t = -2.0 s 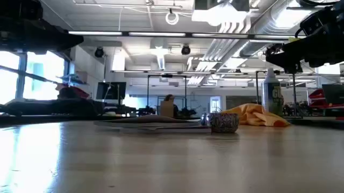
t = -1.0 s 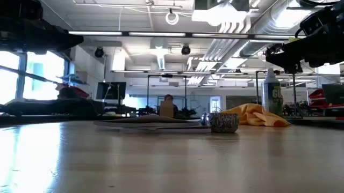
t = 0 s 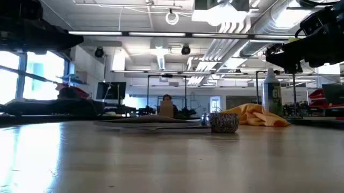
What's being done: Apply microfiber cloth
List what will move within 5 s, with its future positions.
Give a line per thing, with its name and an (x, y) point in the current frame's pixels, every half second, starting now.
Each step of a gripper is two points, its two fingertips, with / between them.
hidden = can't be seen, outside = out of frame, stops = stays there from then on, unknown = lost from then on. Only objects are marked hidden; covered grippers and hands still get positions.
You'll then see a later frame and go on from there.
left gripper: (83, 40)/(83, 38) (76, 22)/(75, 40) (72, 12)/(72, 43) (91, 32)/(95, 45) (124, 44)/(125, 54) (157, 41)/(156, 51) (197, 72)/(192, 77) (227, 93)/(219, 97) (239, 108)/(225, 106) (225, 100)/(218, 98) (212, 92)/(210, 89)

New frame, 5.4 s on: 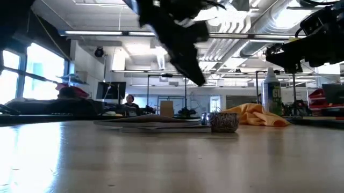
stack of papers: (148, 121) (150, 122) (151, 122) (149, 121) (148, 121) (151, 120) (154, 120) stops
brown patterned cup: (223, 123) (223, 123) (224, 123) (225, 123) (225, 123) (233, 122) stops
dark blue cup: (211, 120) (211, 120) (211, 120) (211, 120) (211, 120) (218, 121) stops
left gripper: (201, 85)/(205, 82) (175, 107)/(179, 105) (158, 120)/(160, 119) (157, 111)/(156, 109) (151, 122)/(158, 117) (155, 124)/(160, 115) (155, 123)/(158, 113) (153, 123)/(155, 112) (172, 114)/(171, 106) (196, 103)/(192, 100) (220, 92)/(213, 93)
right gripper: (266, 59)/(266, 55) (264, 59)/(265, 55) (265, 50)/(263, 54) (268, 38)/(261, 53) (262, 42)/(262, 54) (261, 42)/(262, 55) (261, 44)/(262, 55) (260, 47)/(262, 56) (258, 45)/(259, 55) (255, 41)/(257, 53) (252, 38)/(254, 52)

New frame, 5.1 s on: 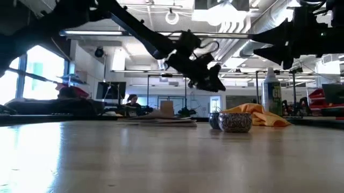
orange microfiber cloth: (254, 115) (254, 115) (254, 115) (249, 113) (242, 109) (235, 106) (197, 88) (166, 81) (156, 85) (151, 88) (149, 80)
left gripper: (225, 90)/(217, 92) (228, 105)/(218, 105) (226, 111)/(220, 111) (219, 103)/(217, 103) (212, 91)/(210, 91) (205, 80)/(203, 79) (171, 38)/(168, 38) (150, 17)/(148, 18) (144, 23)/(143, 24) (138, 28)/(137, 29) (127, 16)/(125, 16)
right gripper: (252, 38)/(253, 51) (252, 38)/(253, 51) (252, 35)/(253, 50) (251, 34)/(253, 48) (250, 35)/(251, 46) (248, 35)/(249, 44) (233, 47)/(238, 52) (244, 41)/(256, 41) (263, 52)/(277, 52) (267, 72)/(281, 70) (268, 72)/(276, 70)

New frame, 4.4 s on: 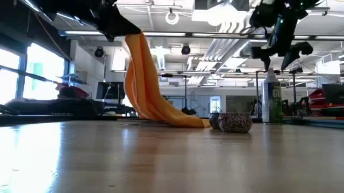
orange microfiber cloth: (152, 90) (150, 79) (145, 85) (139, 90) (137, 91) (139, 91) (141, 91) (129, 110) (123, 120) stops
spray can: (272, 97) (273, 97) (271, 90) (264, 81) (259, 79) (254, 81) (249, 82) stops
left gripper: (141, 32)/(139, 32) (128, 15)/(126, 16) (119, 18)/(117, 19) (113, 26)/(111, 28) (114, 28)/(112, 29) (120, 29)/(118, 30) (127, 30)/(125, 31) (116, 43)/(113, 42) (126, 46)/(123, 44) (135, 27)/(133, 24) outside
right gripper: (267, 71)/(282, 70) (269, 73)/(277, 72) (265, 65)/(271, 62) (257, 47)/(261, 44) (251, 37)/(256, 35) (249, 36)/(253, 34) (247, 38)/(252, 35) (240, 18)/(246, 16) outside outside outside

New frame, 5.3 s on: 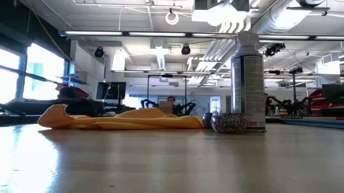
pink smartphone: hidden hidden hidden hidden hidden hidden hidden (329, 141) (327, 141) (323, 142) (303, 149)
left gripper: outside (130, 0)/(127, 0) (178, 17)/(177, 8) (196, 35)/(197, 22) (188, 46)/(190, 36) (188, 46)/(190, 36) (188, 52)/(189, 42) (191, 58)/(193, 50) (201, 86)/(203, 79) (217, 123)/(220, 115) (229, 119)/(230, 101)
right gripper: outside outside outside outside outside outside outside (327, 110)/(343, 115) outside outside (292, 109)/(343, 150)

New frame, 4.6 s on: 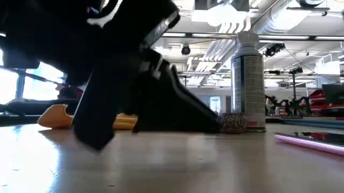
pink smartphone: (321, 143) (298, 151) (273, 148) (248, 145) (247, 139) (273, 122) (274, 117) (278, 63) (285, 52) (234, 46) (207, 3)
left gripper: (219, 130)/(223, 122) (232, 116)/(232, 96) (218, 126)/(227, 106) (204, 135)/(221, 115) (207, 136)/(229, 116) (215, 136)/(235, 115) (214, 145)/(223, 127) (191, 139)/(196, 124) (181, 120)/(183, 110) (164, 62)/(164, 57) outside
right gripper: outside (292, 109)/(343, 150) (278, 112)/(324, 150) (263, 115)/(304, 150) (247, 113)/(285, 146) (238, 109)/(261, 138) (258, 110)/(262, 115) (289, 74)/(294, 80) (290, 49)/(297, 54) (235, 45)/(240, 50) outside

